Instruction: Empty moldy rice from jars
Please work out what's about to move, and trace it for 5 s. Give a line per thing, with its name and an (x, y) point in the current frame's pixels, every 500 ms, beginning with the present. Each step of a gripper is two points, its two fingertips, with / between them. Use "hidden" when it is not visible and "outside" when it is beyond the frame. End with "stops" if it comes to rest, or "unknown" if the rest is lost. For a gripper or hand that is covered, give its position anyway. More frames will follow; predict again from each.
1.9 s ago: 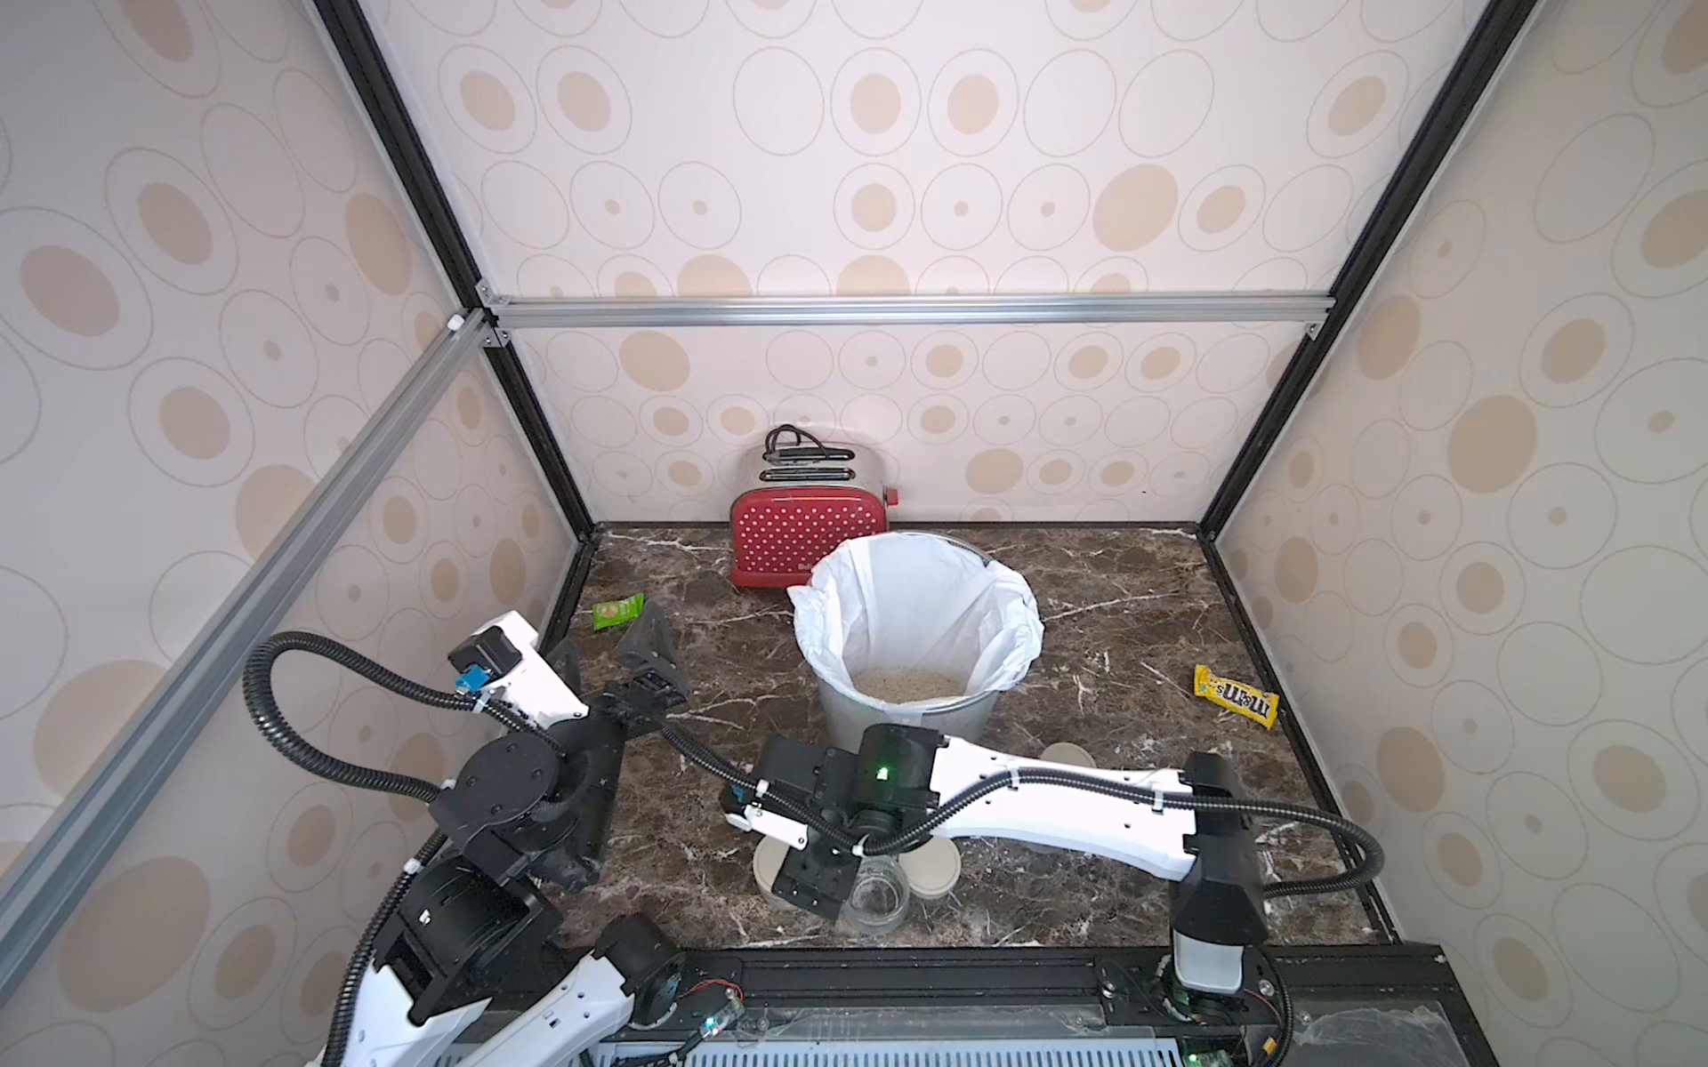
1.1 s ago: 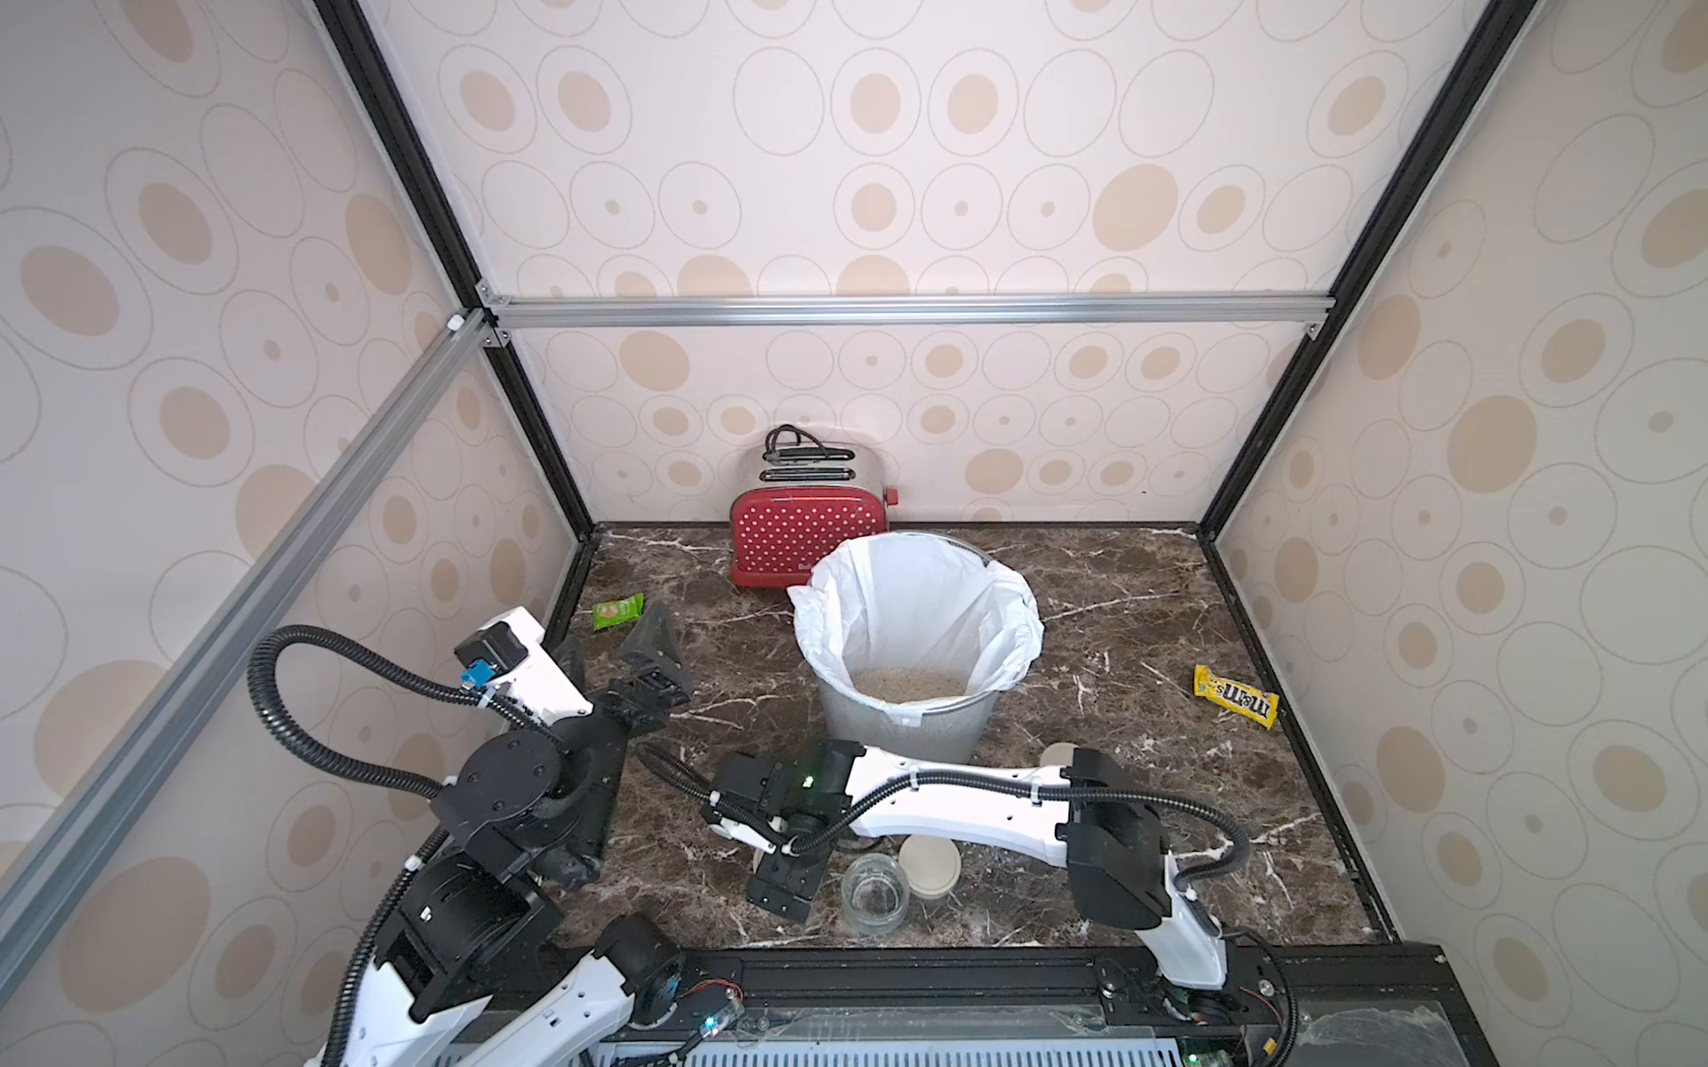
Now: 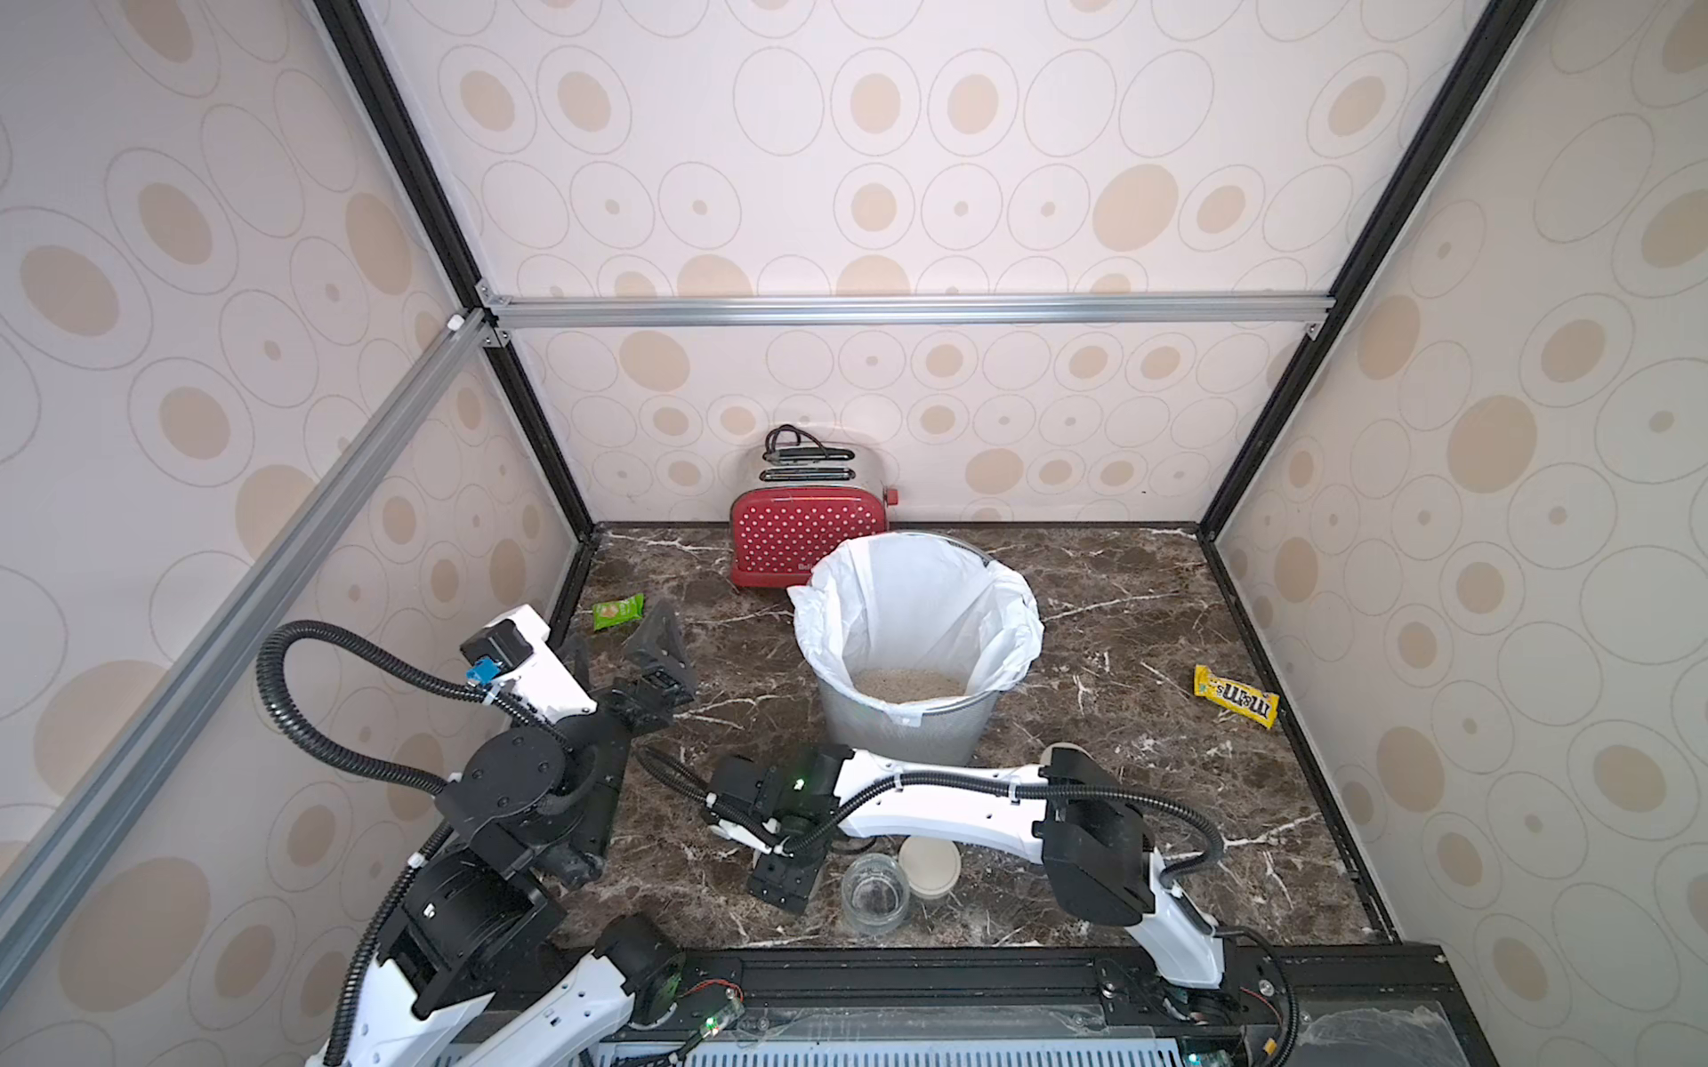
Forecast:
glass jar of rice: hidden (782, 851) (801, 838) (873, 742) (894, 680) (878, 669) (867, 675) (873, 670) (873, 659) (870, 650) (867, 645)
beige jar lid: hidden (787, 851) (817, 822) (899, 724) (922, 662) (904, 650) (894, 656) (897, 648) (894, 635) (891, 626) (888, 621)
robot's left gripper: (594, 634)/(673, 605) (581, 635)/(658, 604) (582, 638)/(667, 614) (687, 612)/(774, 646) (788, 648)/(836, 725) (837, 632)/(876, 724) (873, 627)/(906, 720) (887, 632)/(912, 708) (887, 623)/(918, 694) (878, 615)/(916, 681) (881, 612)/(919, 676)
robot's right gripper: (773, 901)/(800, 842) (769, 881)/(799, 818) (795, 866)/(827, 802) (869, 760)/(904, 704) (901, 692)/(937, 641) (869, 686)/(904, 641) (857, 695)/(888, 651) (861, 688)/(894, 646) (858, 684)/(899, 634) (878, 682)/(920, 629) (854, 642)/(894, 598)

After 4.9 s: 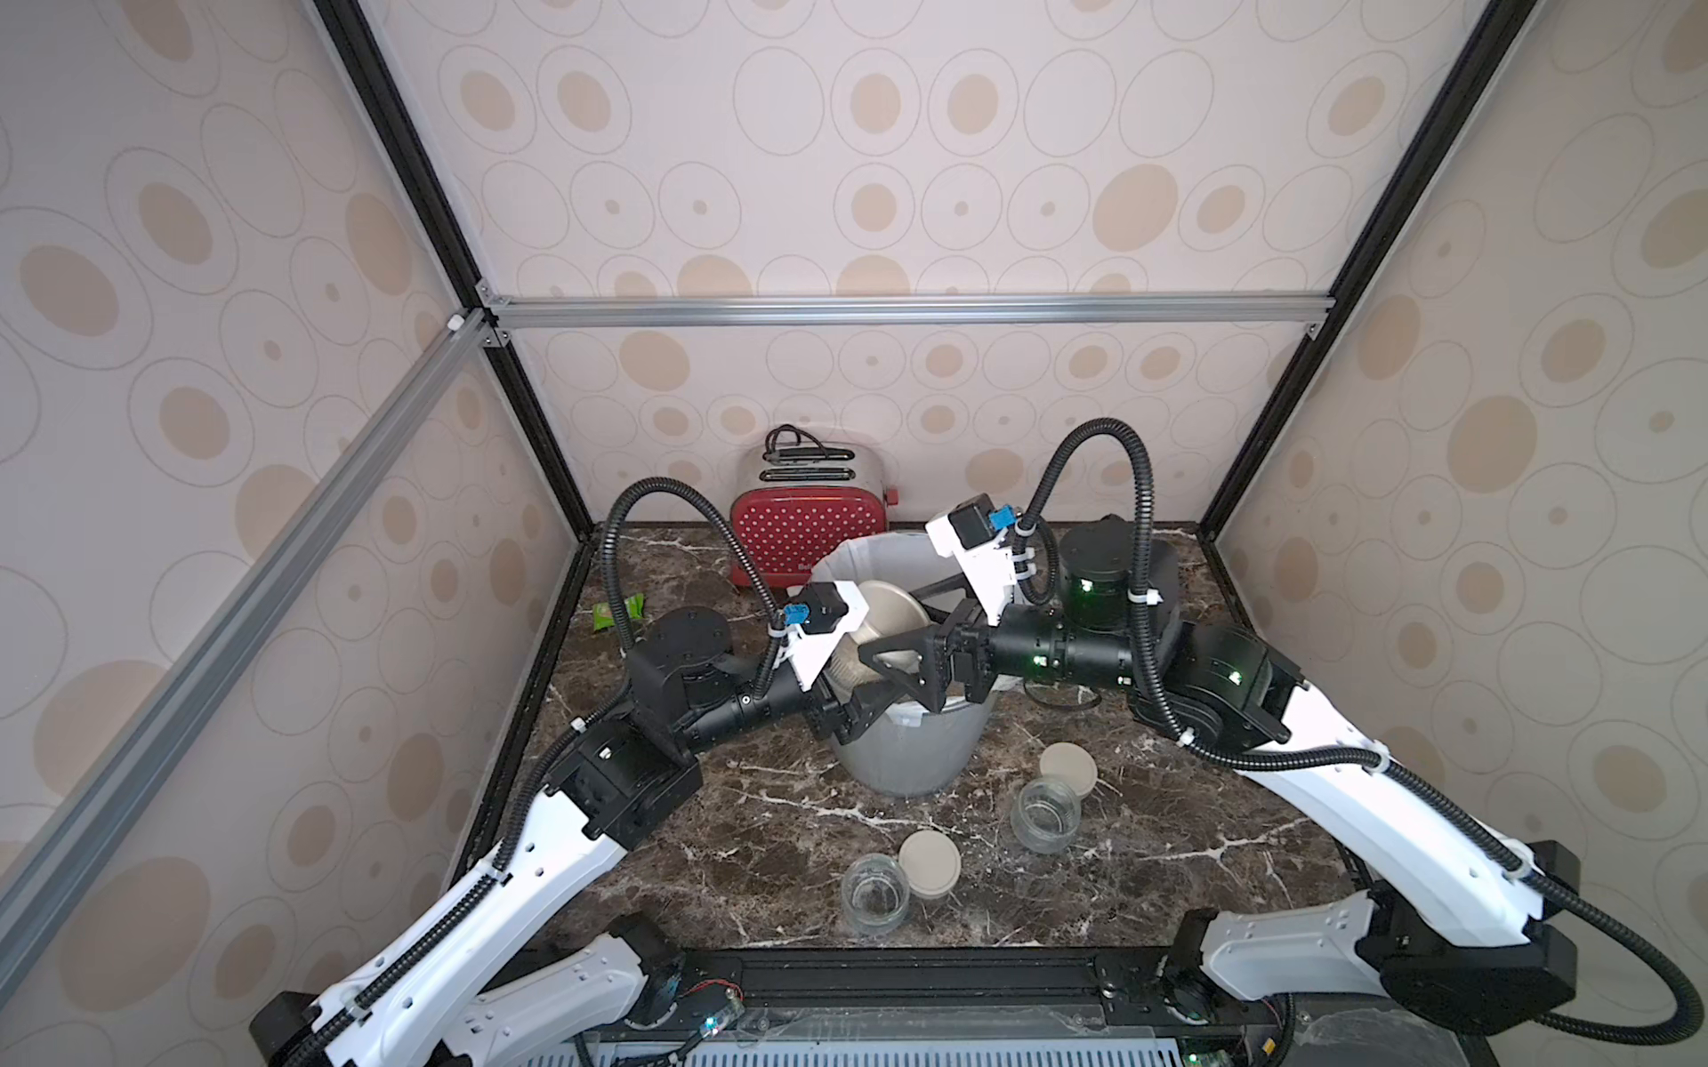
robot's left gripper: (880, 612)/(919, 677) (881, 612)/(919, 676) (909, 624)/(933, 695) (912, 625)/(934, 696) (910, 621)/(935, 690) (893, 617)/(925, 685) (878, 611)/(916, 677) (877, 611)/(915, 675) (879, 613)/(916, 677) (897, 613)/(928, 684) (899, 618)/(927, 690)
robot's right gripper: (858, 649)/(900, 600) (853, 639)/(886, 598) (883, 664)/(884, 599) (887, 671)/(880, 597) (884, 680)/(883, 597) (900, 681)/(913, 611) (902, 649)/(937, 603) (855, 639)/(895, 604) (853, 635)/(887, 602) (873, 654)/(878, 593) (875, 668)/(874, 594)

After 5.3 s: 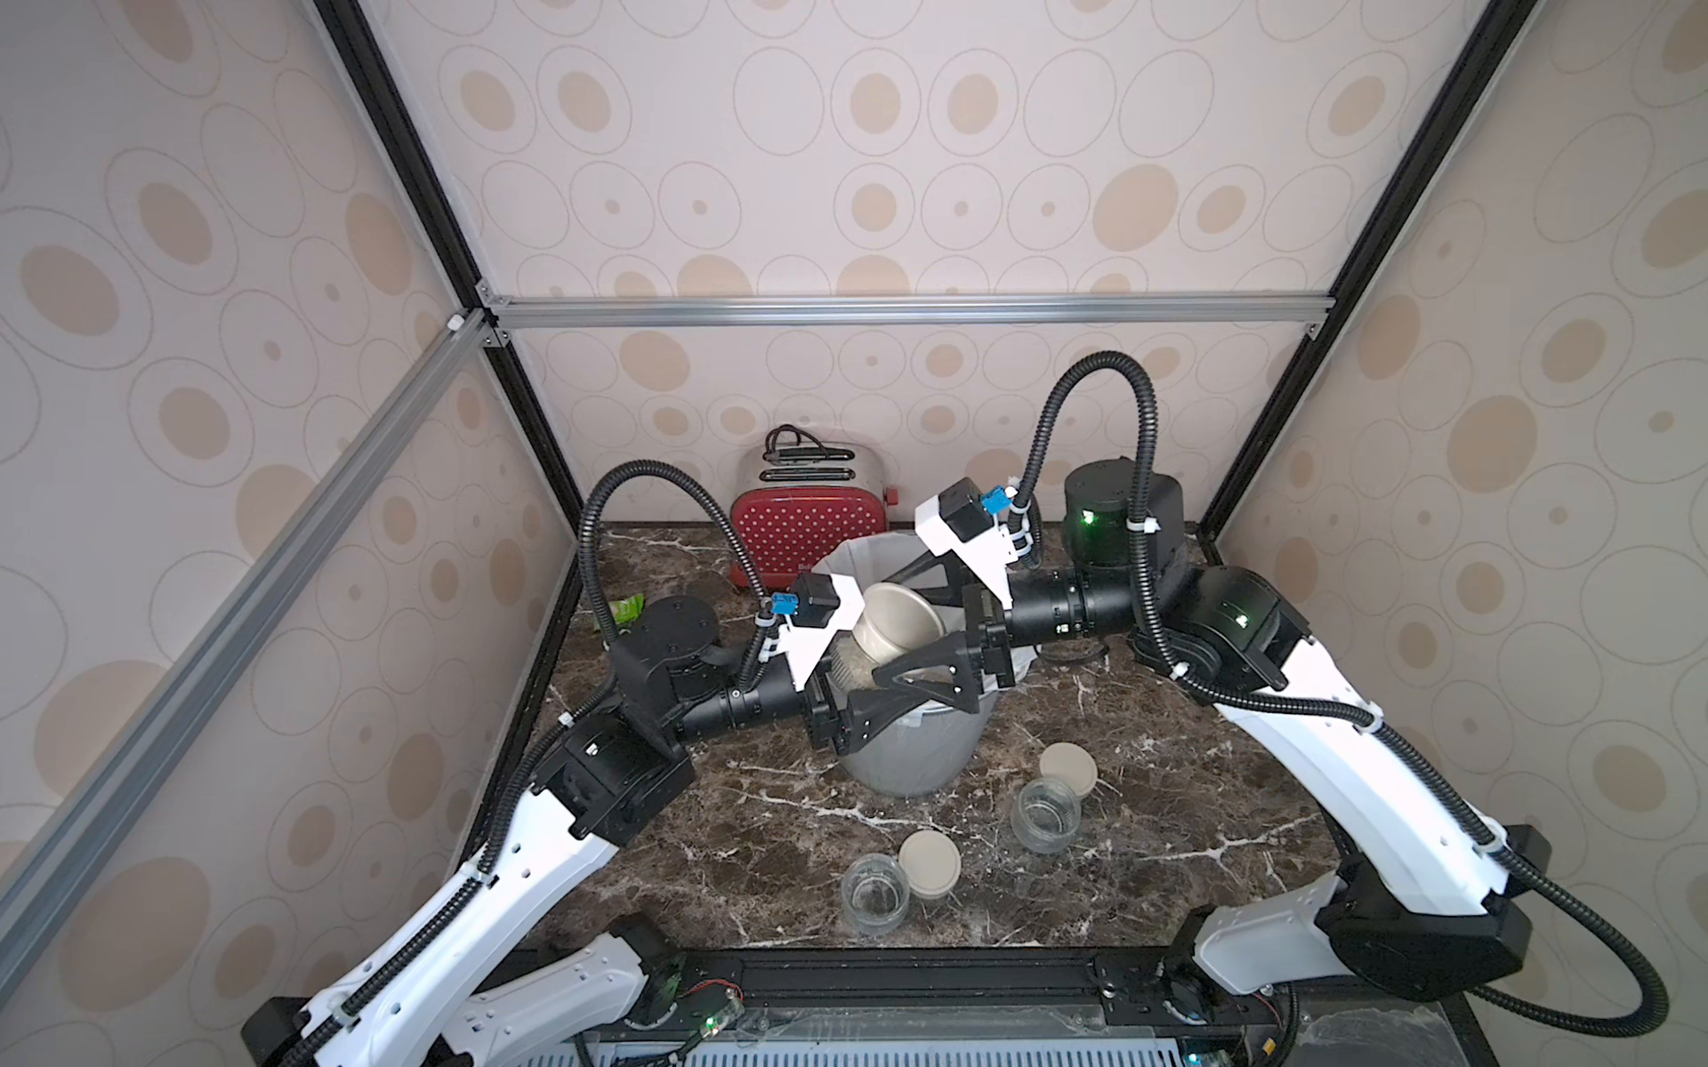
robot's right gripper: (871, 674)/(874, 593) (872, 663)/(880, 583) (870, 650)/(877, 570) (893, 632)/(925, 576) (869, 647)/(911, 605) (860, 640)/(892, 607) (876, 648)/(880, 586) (884, 652)/(873, 578) (883, 650)/(871, 576) (881, 652)/(867, 558) (907, 609)/(923, 531)

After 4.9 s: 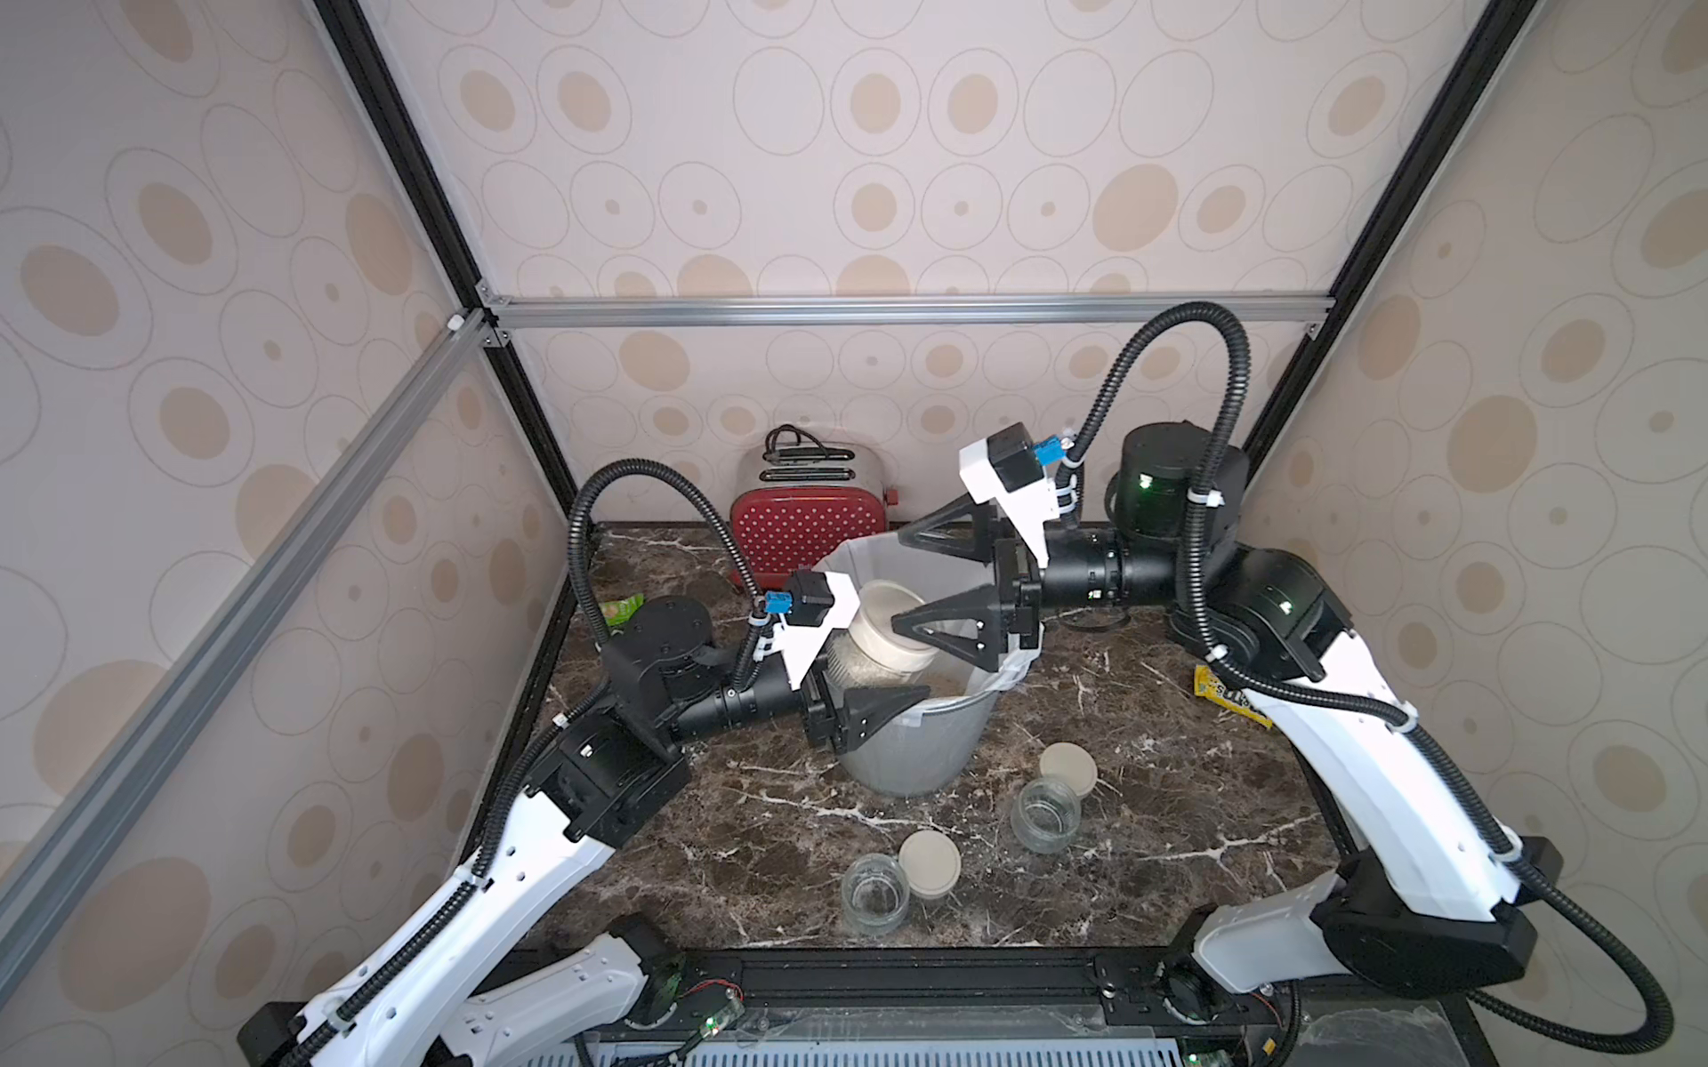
glass jar of rice: (873, 646) (873, 646) (870, 646) (873, 643) (875, 647) (829, 655) (771, 664) (737, 672) (723, 675) stops
beige jar lid: (894, 622) (897, 624) (894, 624) (897, 619) (921, 577) (933, 574) (942, 582) (846, 678) (793, 739) (763, 766) (753, 791)
robot's left gripper: (896, 618)/(926, 689) (892, 619)/(923, 688) (893, 620)/(925, 689) (892, 614)/(924, 685) (902, 616)/(930, 689) (892, 617)/(922, 689) (792, 617)/(839, 696) (756, 619)/(809, 700) (742, 622)/(797, 706) stops
robot's right gripper: (890, 622)/(895, 537) (914, 638)/(956, 581) (855, 641)/(904, 598) (858, 643)/(886, 592) (905, 620)/(884, 537) (908, 622)/(886, 542) (917, 622)/(921, 553) (818, 711)/(831, 651) (758, 758)/(781, 703) (741, 791)/(771, 738) (730, 819)/(762, 768)

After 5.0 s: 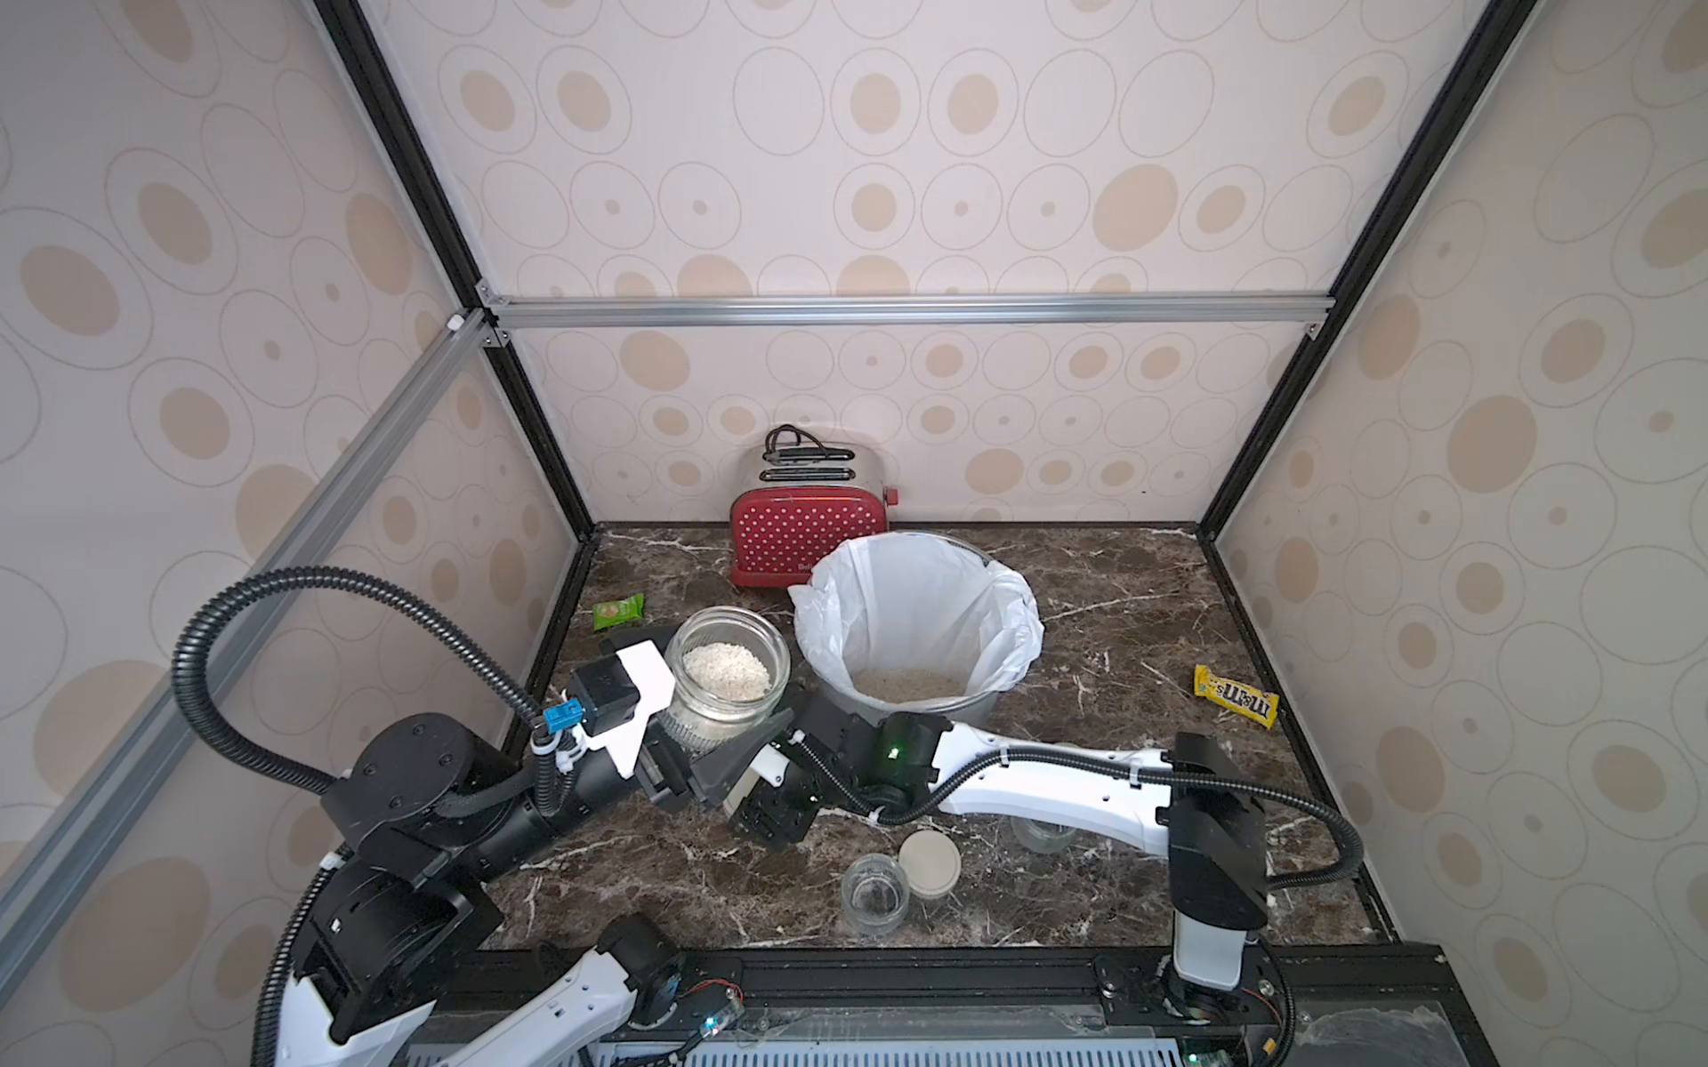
glass jar of rice: (721, 675) (721, 675) (721, 675) (724, 675) (728, 674) (733, 672) (739, 671) (750, 665) (780, 645) (838, 603) (869, 581)
beige jar lid: (753, 792) (763, 807) hidden hidden hidden hidden hidden (795, 824) stops
robot's left gripper: (740, 622)/(795, 706) (740, 622)/(794, 707) (740, 622)/(795, 707) (746, 623)/(799, 707) (749, 623)/(802, 707) (752, 621)/(804, 705) (755, 620)/(808, 703) (764, 618)/(815, 700) (790, 604)/(839, 684) (836, 569)/(880, 642) (877, 550)/(910, 614)
robot's right gripper: (730, 822)/(762, 772) (745, 847)/(779, 802) (766, 853)/(802, 812) (766, 846)/(805, 808) (765, 845)/(805, 806) (762, 845)/(807, 803) (765, 848)/(814, 801) (763, 867)/(813, 808) (833, 877)/(883, 810) (949, 732)/(1006, 664) (945, 572)/(971, 530)

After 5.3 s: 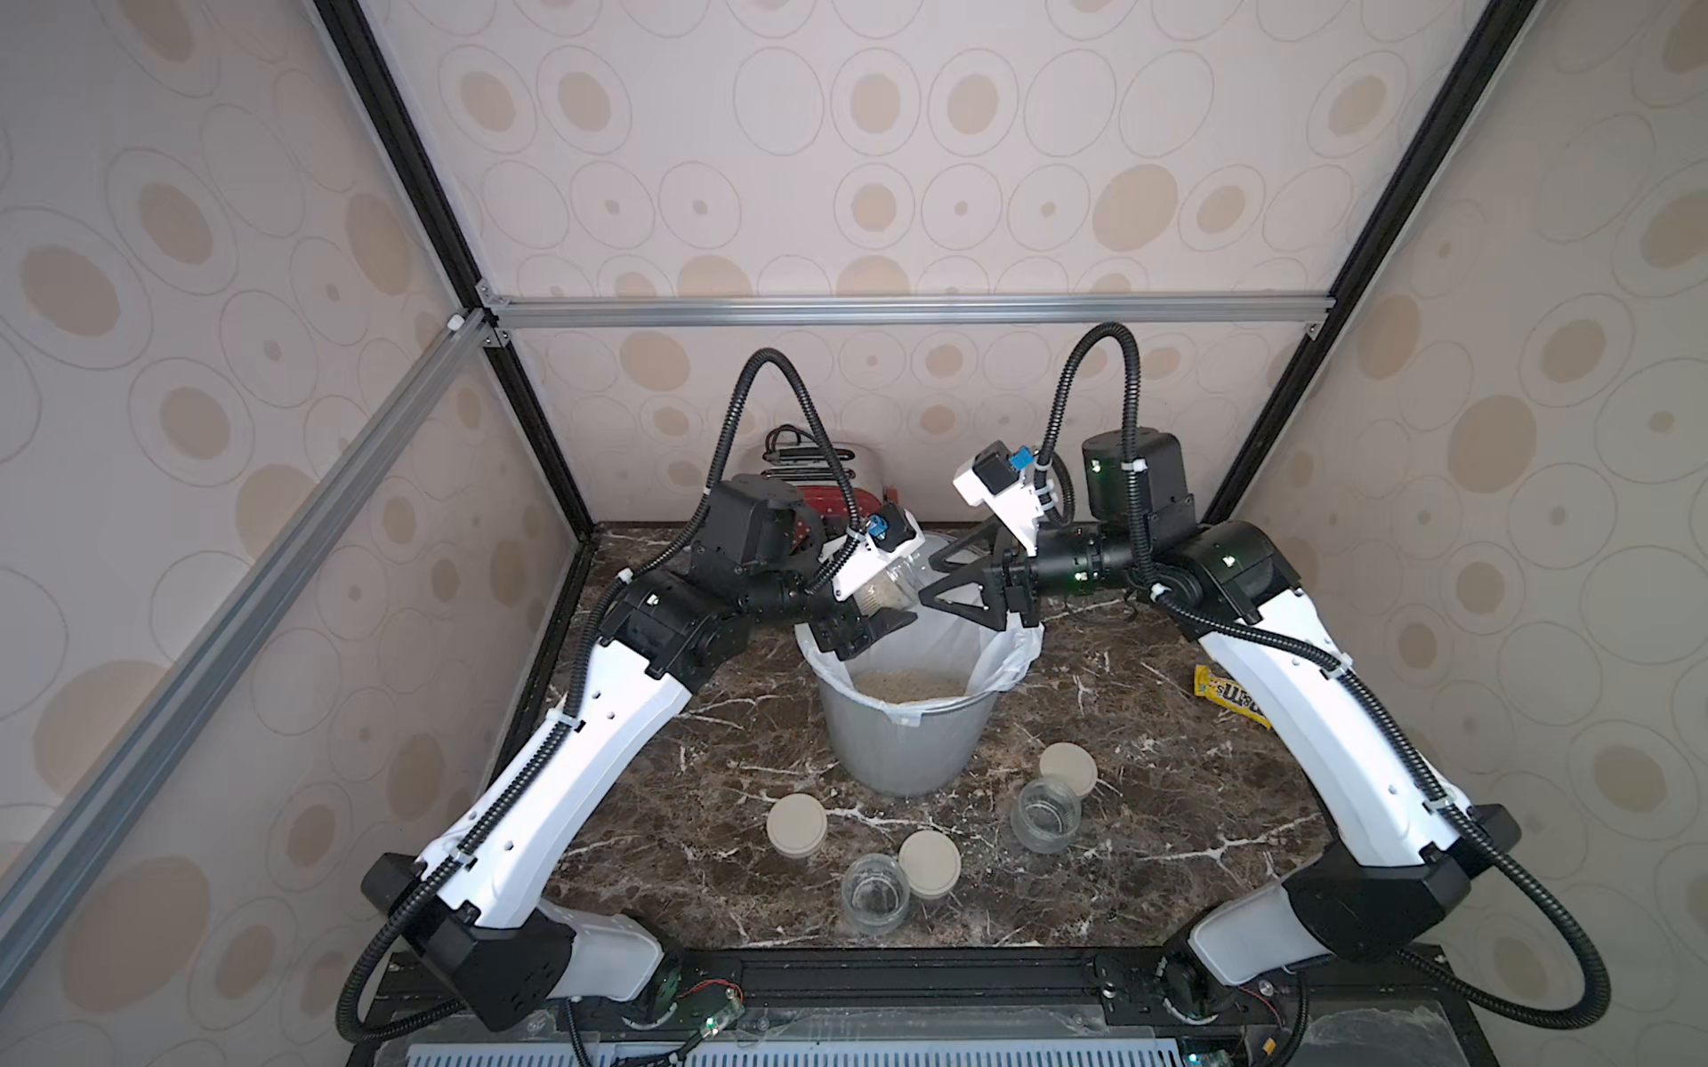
glass jar of rice: (883, 571) (890, 573) (896, 575) (901, 578) (904, 575) (921, 559) (925, 548) (913, 542) stops
robot's left gripper: (883, 552)/(913, 615) (892, 562)/(919, 624) (896, 558)/(923, 620) (898, 568)/(924, 629) (850, 544)/(896, 621) (797, 543)/(869, 593) (773, 545)/(813, 501) (853, 556)/(853, 490) (896, 552)/(883, 483) (934, 553)/(919, 488) (928, 551)/(914, 496)
robot's right gripper: (919, 594)/(928, 562) (913, 600)/(917, 575) (894, 596)/(897, 579) (889, 598)/(889, 593) (894, 592)/(896, 590) (904, 570)/(906, 568) (914, 554)/(916, 552) (891, 552)/(893, 550) stops

